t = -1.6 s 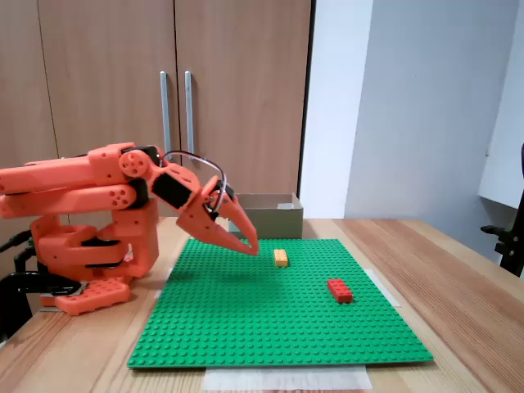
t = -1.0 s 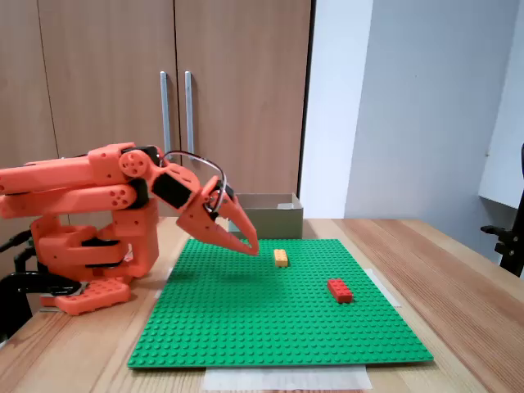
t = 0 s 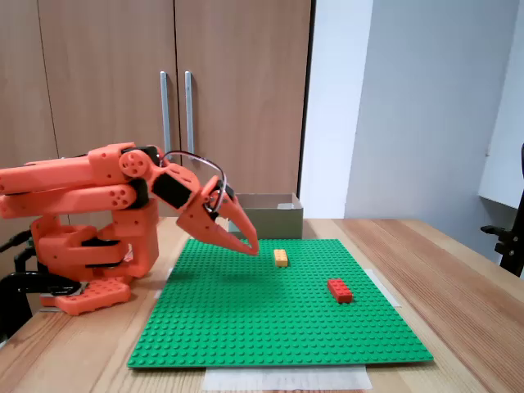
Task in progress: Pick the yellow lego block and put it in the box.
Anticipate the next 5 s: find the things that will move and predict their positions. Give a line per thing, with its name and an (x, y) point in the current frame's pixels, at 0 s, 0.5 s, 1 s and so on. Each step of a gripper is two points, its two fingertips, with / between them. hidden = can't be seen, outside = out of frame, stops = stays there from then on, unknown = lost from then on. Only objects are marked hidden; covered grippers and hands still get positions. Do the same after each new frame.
gripper: (253, 266)/(253, 266) (253, 266)/(253, 266) (253, 266)/(253, 266) (253, 266)/(253, 266) (253, 266)/(253, 266) (253, 266)/(253, 266) (253, 266)/(253, 266) (252, 266)/(252, 266) (248, 265)/(248, 265) (243, 243)/(244, 243) (258, 222)/(269, 221)

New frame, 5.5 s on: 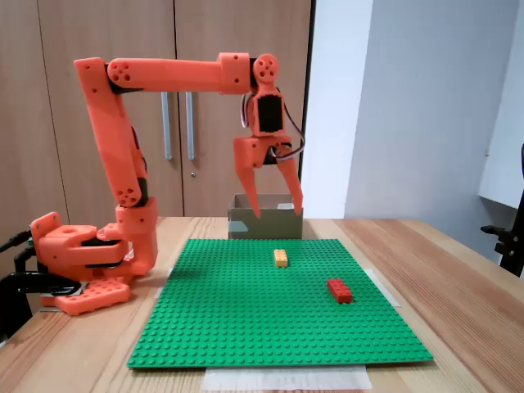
gripper: (262, 220)/(295, 219) (270, 241)/(300, 243) (278, 245)/(306, 245) (266, 250)/(292, 251) (265, 254)/(287, 255) (268, 259)/(287, 259) (269, 262)/(284, 262) (272, 259)/(281, 259) (271, 256)/(280, 255) (269, 254)/(283, 252) (266, 256)/(287, 254)

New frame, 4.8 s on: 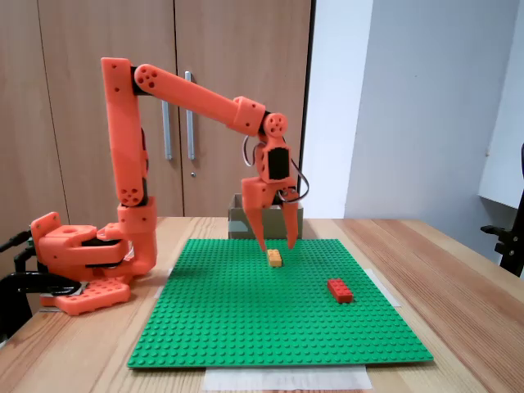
yellow lego block: (274, 258) (274, 258) (274, 258) (274, 258) (276, 248) (281, 232) (279, 210) (269, 187) (262, 178) (263, 187) (268, 200)
gripper: (267, 253)/(288, 252) (265, 260)/(285, 258) (268, 260)/(286, 258) (270, 262)/(280, 260) (273, 252)/(282, 251) (278, 237)/(287, 235) (274, 210)/(283, 208) (264, 187)/(272, 184) (259, 180)/(265, 177) (255, 190)/(261, 187) (263, 206)/(269, 203)

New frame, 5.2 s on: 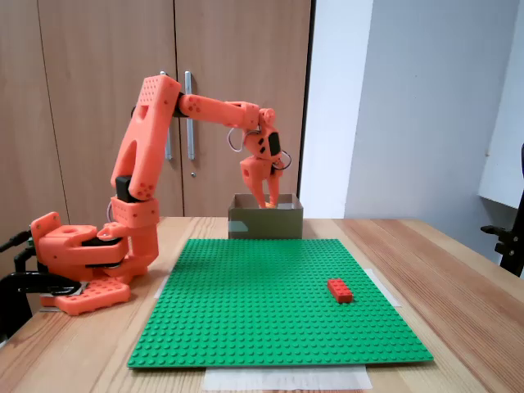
gripper: (266, 209)/(271, 206) (264, 212)/(271, 209) (265, 202)/(274, 197) (280, 179)/(283, 177) (294, 154)/(294, 154) (306, 184)/(306, 184) (277, 227)/(277, 227) (271, 244)/(271, 244) (260, 258)/(260, 258) (254, 265)/(254, 265) (254, 265)/(254, 265)

